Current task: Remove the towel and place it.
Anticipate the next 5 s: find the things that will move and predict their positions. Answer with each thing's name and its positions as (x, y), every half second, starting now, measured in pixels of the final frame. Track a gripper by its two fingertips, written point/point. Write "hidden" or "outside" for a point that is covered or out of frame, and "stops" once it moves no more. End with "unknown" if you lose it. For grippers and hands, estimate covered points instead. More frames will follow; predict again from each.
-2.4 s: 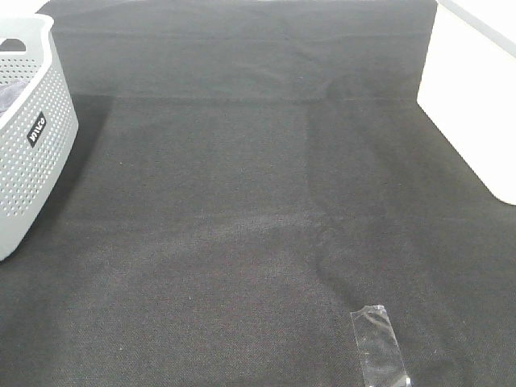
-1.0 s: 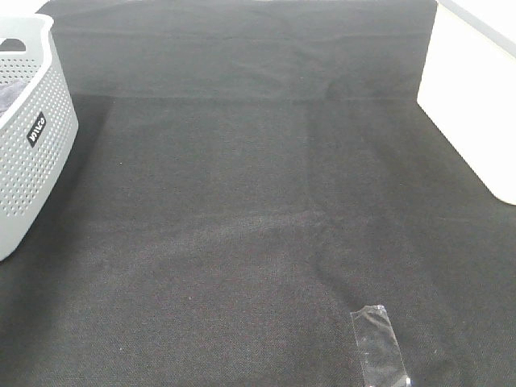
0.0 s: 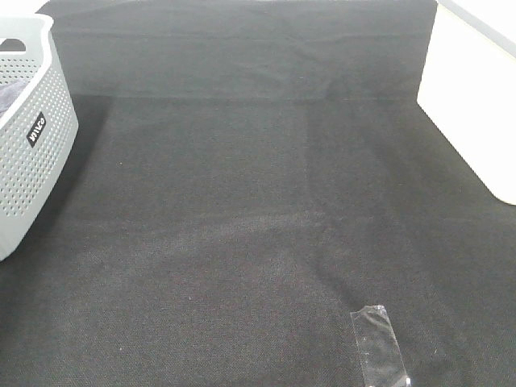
brown towel: hidden hidden hidden hidden hidden hidden hidden hidden hidden (2, 106) (27, 74)

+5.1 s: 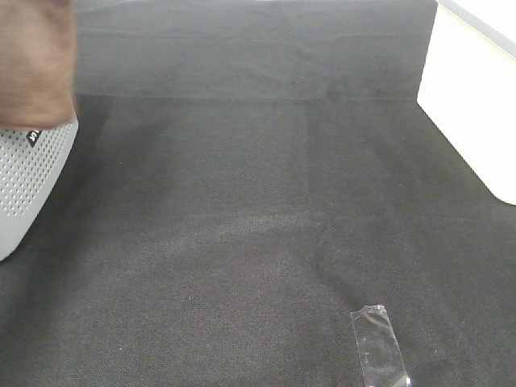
brown towel: (36, 63) (93, 74) (131, 80) (160, 86) (160, 86) (159, 87) (158, 86) (163, 84) (177, 70) (199, 87) (221, 108)
right gripper: outside (463, 193)/(505, 148) (426, 145)/(465, 108) (378, 96)/(410, 70) (301, 100)/(329, 74) (235, 110)/(256, 87) (217, 134)/(228, 125) (235, 126)/(237, 121) (272, 73)/(272, 67) outside outside

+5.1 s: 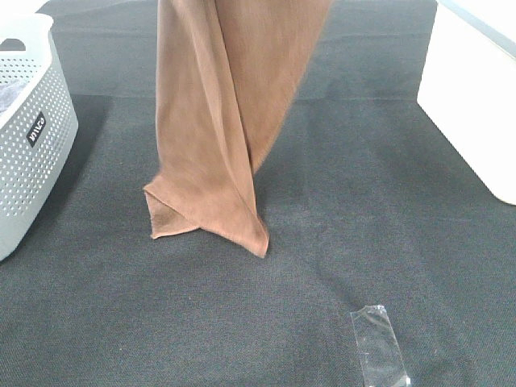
brown towel: (224, 111) (200, 89) (303, 74) (263, 82) (259, 74) (262, 67) (263, 64) (265, 61) (263, 65) (266, 84) (300, 131)

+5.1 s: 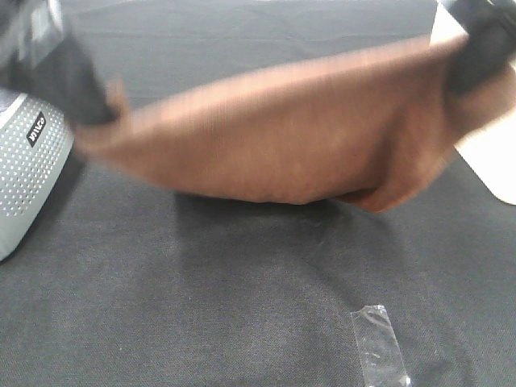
brown towel: (305, 137) (285, 198) (269, 261) (274, 278) (282, 278) (279, 278) (275, 278) stops
left gripper: (108, 121)/(114, 115) (113, 237)/(120, 230) outside outside outside outside outside outside outside outside outside
right gripper: (450, 84)/(455, 90) (485, 147)/(490, 153) outside outside outside outside outside outside outside outside outside

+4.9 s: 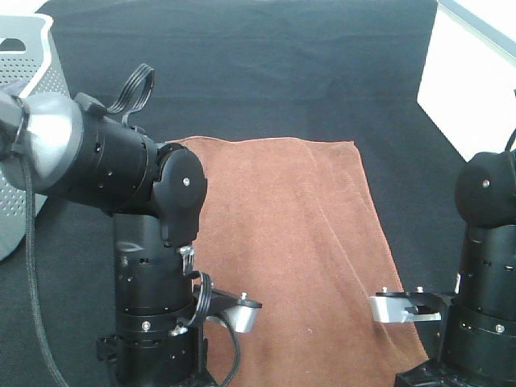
left gripper: outside outside outside outside outside (55, 274)/(125, 296) (64, 213)/(130, 219) (83, 161)/(144, 155) (130, 157)/(180, 150) (146, 161)/(190, 153) (153, 163)/(195, 153)
right gripper: outside outside outside outside (440, 264)/(502, 258) (446, 145)/(492, 155) (418, 121)/(461, 131) (391, 103)/(430, 112) (366, 129)/(402, 137) (353, 146)/(385, 153) (344, 146)/(374, 152)

